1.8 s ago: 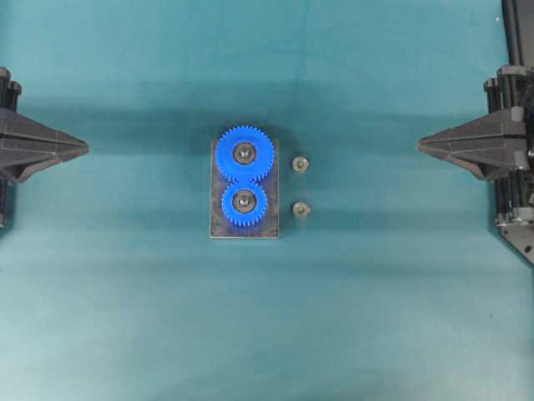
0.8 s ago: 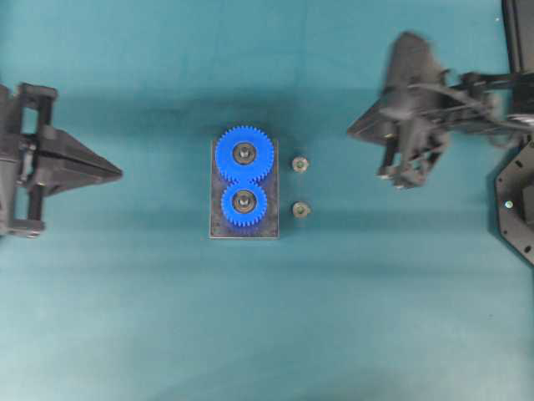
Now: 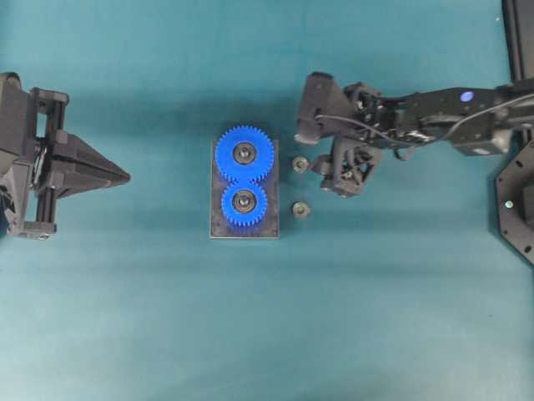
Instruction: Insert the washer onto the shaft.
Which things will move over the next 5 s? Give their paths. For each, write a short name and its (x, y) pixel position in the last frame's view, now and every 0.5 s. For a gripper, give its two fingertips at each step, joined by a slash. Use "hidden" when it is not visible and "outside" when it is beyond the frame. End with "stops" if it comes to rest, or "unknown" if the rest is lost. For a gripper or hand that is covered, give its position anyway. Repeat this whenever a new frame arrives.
small metal washer: (300, 165) (300, 165) (300, 165) (298, 161) (281, 155) (258, 149) (243, 151) stops
right gripper: (304, 140)/(310, 167) (298, 151)/(304, 174) (297, 157)/(300, 174) (296, 155)/(298, 169) (280, 148)/(282, 161) (257, 142)/(259, 156) (242, 144)/(245, 158) (242, 146)/(244, 159) (241, 146)/(244, 160) (241, 145)/(246, 161) (264, 144)/(269, 172)

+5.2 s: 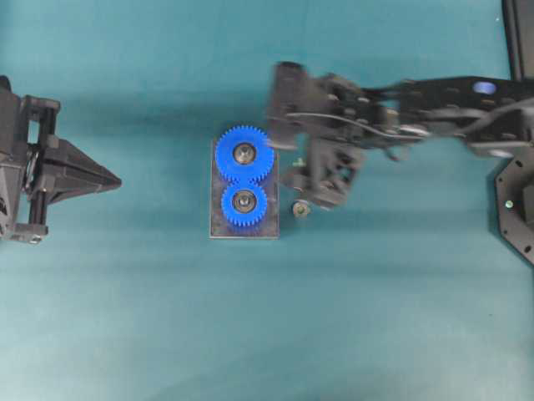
small metal washer: (301, 210) (301, 210) (301, 210) (301, 210) (301, 208) (295, 206) (265, 203) (245, 201) stops
right gripper: (276, 144)/(280, 178) (306, 186)/(305, 221) (296, 203)/(302, 229) (295, 200)/(301, 220) (296, 200)/(301, 214) (292, 200)/(296, 213) (263, 196)/(267, 210) (243, 194)/(248, 207) stops

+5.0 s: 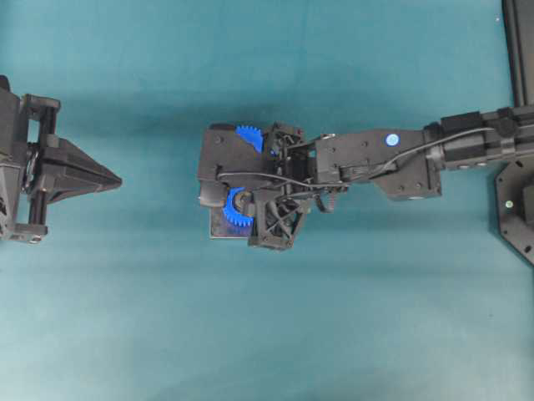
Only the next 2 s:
left gripper: (122, 180)/(122, 184) (117, 181)/(117, 184) (113, 181)/(113, 184) (108, 181)/(108, 185) (104, 181)/(104, 184)
right gripper: (239, 194)/(245, 209) (254, 183)/(258, 204) (268, 172)/(270, 199) (291, 162)/(292, 195) (350, 155)/(349, 191)

